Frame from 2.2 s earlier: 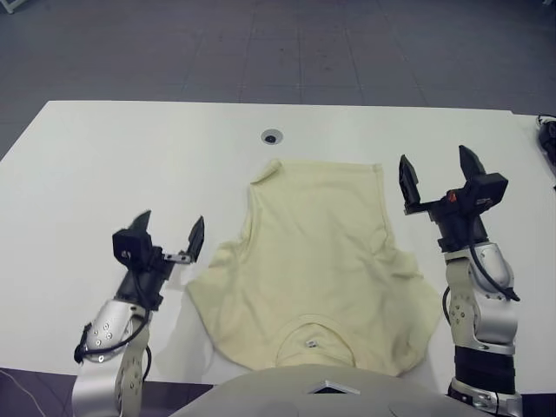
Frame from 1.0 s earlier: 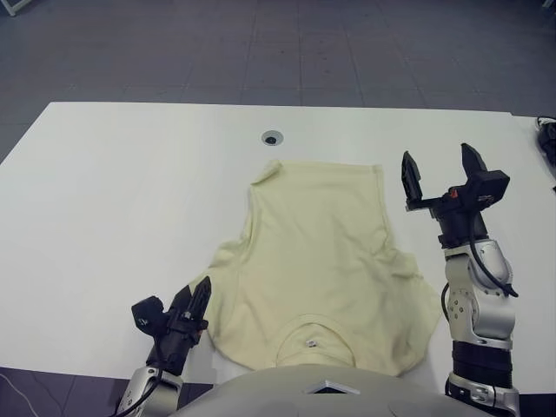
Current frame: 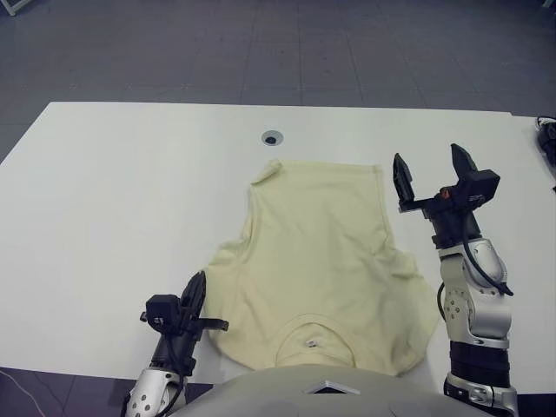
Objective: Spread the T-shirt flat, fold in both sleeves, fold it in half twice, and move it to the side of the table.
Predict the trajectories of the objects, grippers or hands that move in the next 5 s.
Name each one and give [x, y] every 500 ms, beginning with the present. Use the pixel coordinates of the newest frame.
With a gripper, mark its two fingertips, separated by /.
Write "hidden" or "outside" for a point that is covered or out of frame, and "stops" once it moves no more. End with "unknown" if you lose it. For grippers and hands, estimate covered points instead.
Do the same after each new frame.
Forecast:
left gripper: [201, 272]/[203, 271] [253, 273]/[256, 274] [270, 286]/[273, 289] [283, 296]/[287, 302] [266, 283]/[280, 295] [178, 227]/[221, 239] [109, 185]/[174, 195] [113, 190]/[177, 199] [121, 195]/[183, 204] [130, 196]/[190, 207] [136, 198]/[196, 210]
right gripper: [397, 153]/[453, 143] [394, 154]/[449, 144] [392, 155]/[447, 145] [390, 157]/[445, 146] [393, 173]/[442, 161] [420, 245]/[450, 227] [439, 304]/[453, 282] [428, 311]/[440, 294] [433, 304]/[439, 298] [432, 289]/[434, 286] [390, 286]/[392, 283]

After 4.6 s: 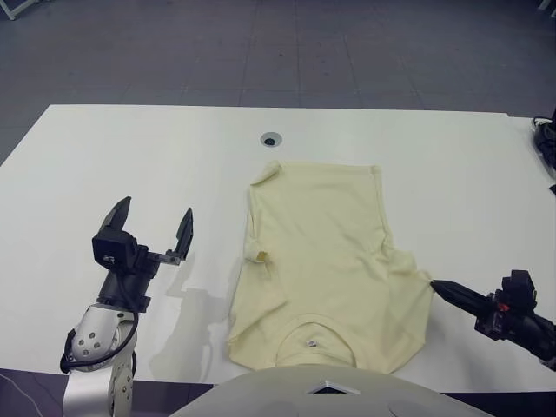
left gripper: [130, 196]/[190, 207] [137, 199]/[197, 211] [142, 201]/[201, 214] [163, 205]/[204, 233] [184, 215]/[208, 254] [207, 255]/[218, 284] [230, 294]/[228, 314] [242, 317]/[236, 328] [245, 322]/[243, 327] [235, 323]/[234, 328] [241, 315]/[234, 336]
right gripper: [430, 283]/[433, 281] [381, 287]/[382, 283] [354, 301]/[354, 298] [378, 279]/[389, 259] [397, 268]/[414, 235] [394, 300]/[403, 269] [392, 332]/[392, 303] [390, 348]/[384, 326] [393, 349]/[388, 342] [395, 354]/[394, 347] [395, 353]/[394, 346]

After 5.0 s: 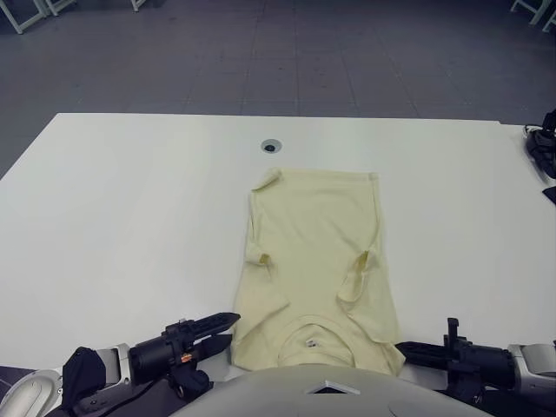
pale yellow T-shirt: [315, 275] [315, 275] [314, 275] [312, 277] [310, 290] [317, 303] [313, 284] [310, 265] [307, 249] [315, 244] [350, 237]
left gripper: [241, 315]/[234, 336] [241, 323]/[235, 337] [241, 330]/[237, 338] [224, 328]/[221, 333] [206, 334]/[199, 343] [193, 324]/[184, 334] [206, 272]/[202, 282] [219, 220]/[220, 230] [221, 173]/[230, 184] [184, 145]/[212, 166] [163, 123]/[209, 155]
right gripper: [395, 353]/[394, 346] [393, 351]/[392, 344] [390, 350]/[389, 342] [394, 330]/[392, 322] [429, 309]/[429, 298] [466, 304]/[466, 292] [433, 262]/[435, 251] [399, 220]/[404, 210] [367, 189]/[376, 175] [353, 197]/[367, 165] [380, 216]/[381, 173]

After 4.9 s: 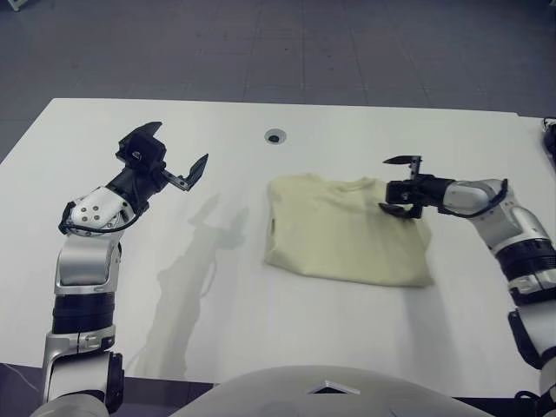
pale yellow T-shirt: [348, 232] [359, 259] [352, 265] [344, 262] [344, 262] [344, 262] [344, 262] [338, 263] [327, 270] [322, 290] [321, 280]
left gripper: [162, 123]/[208, 154] [167, 126]/[214, 159] [174, 132]/[221, 165] [221, 189]/[244, 232] [266, 250]/[267, 294] [292, 291]/[283, 325] [299, 308]/[292, 326] [293, 317]/[289, 324] [273, 325]/[268, 333] [243, 327]/[241, 336] [242, 270]/[241, 278]
right gripper: [378, 204]/[382, 162] [387, 264]/[377, 218] [359, 265]/[355, 213] [367, 261]/[380, 208] [399, 287]/[410, 241] [418, 317]/[417, 281] [407, 319]/[403, 300] [394, 316]/[388, 307] [393, 315]/[387, 305] [408, 309]/[406, 297] [393, 271]/[394, 259]

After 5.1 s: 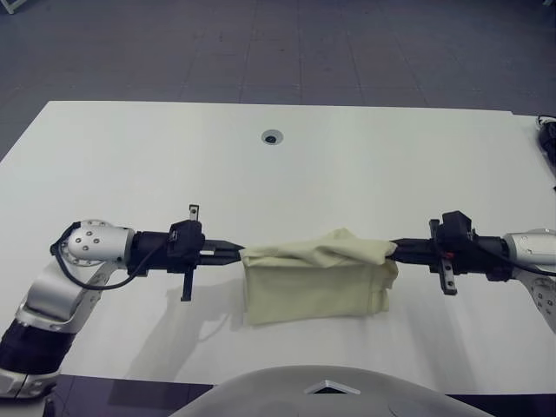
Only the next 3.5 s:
pale yellow T-shirt: [318, 276] [310, 270] [311, 260] [321, 245] [331, 230] [390, 236] [408, 265] [404, 271]
left gripper: [246, 248]/[244, 256] [243, 232]/[244, 241] [227, 212]/[237, 223] [195, 189]/[222, 201] [164, 165]/[208, 180] [151, 158]/[206, 173] [173, 173]/[225, 184] [179, 172]/[231, 184]
right gripper: [384, 253]/[387, 242] [366, 233]/[370, 220] [352, 221]/[358, 203] [343, 218]/[351, 190] [333, 215]/[344, 178] [387, 224]/[418, 193] [416, 252]/[466, 247] [430, 238]/[489, 248]

